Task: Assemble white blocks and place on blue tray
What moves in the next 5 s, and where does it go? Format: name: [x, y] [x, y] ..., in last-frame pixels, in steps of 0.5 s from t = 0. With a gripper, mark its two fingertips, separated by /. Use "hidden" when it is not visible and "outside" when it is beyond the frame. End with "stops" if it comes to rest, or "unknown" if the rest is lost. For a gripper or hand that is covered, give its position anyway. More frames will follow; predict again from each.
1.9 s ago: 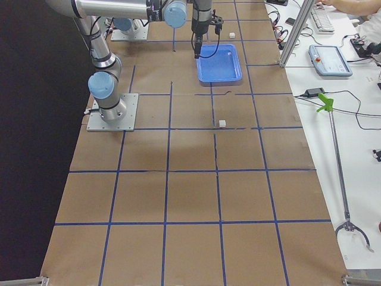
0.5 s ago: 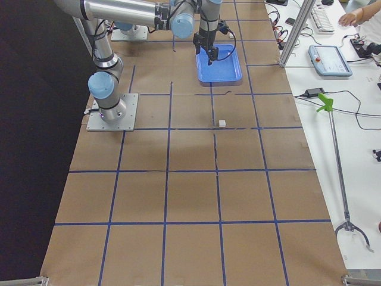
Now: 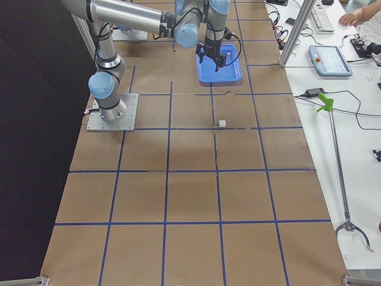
white block: [232, 35] [232, 35] [232, 35] [232, 35] [231, 34] [226, 40] [221, 48] [217, 54] hidden hidden hidden
robot's left gripper: [220, 5]/[220, 12] [225, 21]/[227, 28] [230, 30]/[232, 37] [231, 33]/[232, 38] [231, 33]/[231, 36] [230, 36]/[227, 39] [224, 48]/[220, 49] [220, 57]/[214, 58] [218, 62]/[212, 62] [222, 59]/[211, 59] [220, 40]/[207, 40]
robot's right gripper: [208, 75]/[225, 79] [226, 99]/[243, 99] [223, 113]/[240, 112] [219, 122]/[234, 121] [217, 124]/[232, 123] [220, 124]/[228, 123] [224, 122]/[230, 121] [229, 105]/[235, 104] [223, 91]/[229, 91] [221, 89]/[227, 89] [220, 84]/[226, 84]

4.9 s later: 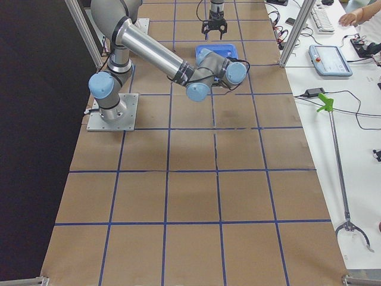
robot's left gripper: [221, 43]/[208, 43] [213, 20]/[199, 20] [210, 7]/[197, 9] outside outside stops
robot's right gripper: [220, 86]/[226, 86] [219, 70]/[225, 69] [215, 60]/[221, 59] [213, 66]/[218, 65] stops

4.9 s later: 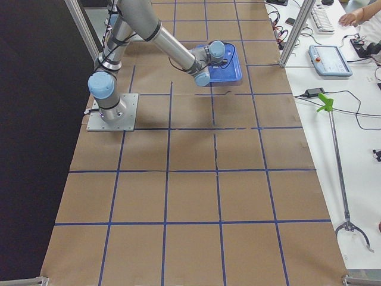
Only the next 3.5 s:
robot's right gripper: [213, 66]/[218, 66] [213, 66]/[218, 66] [212, 66]/[219, 66] [211, 64]/[219, 64] [210, 63]/[222, 63] [210, 56]/[224, 60] [211, 50]/[222, 60] [209, 43]/[212, 55]

